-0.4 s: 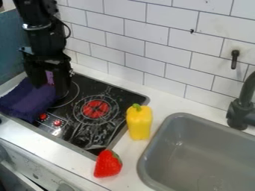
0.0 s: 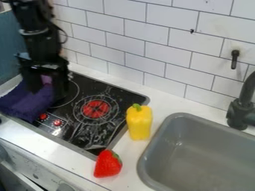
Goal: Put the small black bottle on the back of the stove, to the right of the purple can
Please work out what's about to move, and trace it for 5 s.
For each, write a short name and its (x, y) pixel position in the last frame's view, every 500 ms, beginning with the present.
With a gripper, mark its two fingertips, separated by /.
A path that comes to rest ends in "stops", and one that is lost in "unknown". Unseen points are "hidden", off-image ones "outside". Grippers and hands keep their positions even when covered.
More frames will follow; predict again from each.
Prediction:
small black bottle: (0, 119) (0, 119) (0, 119) (0, 119) (0, 119) (0, 119) (0, 119) (0, 119) (0, 116) (33, 104) (62, 86)
black robot gripper: (34, 93)/(59, 98) outside outside outside (0, 110)/(4, 101) (0, 113)/(3, 106) (0, 116)/(3, 109) outside (0, 110)/(0, 108) (28, 97)/(34, 96) (57, 80)/(64, 78)

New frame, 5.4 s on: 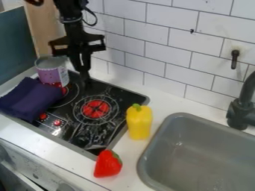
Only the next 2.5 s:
small black bottle: (85, 79) (89, 79) (92, 80) stops
black robot gripper: (80, 72)/(88, 71) (83, 72)/(91, 71) (87, 71)/(95, 71) (83, 75)/(99, 75) (74, 74)/(97, 72) (66, 71)/(94, 69)

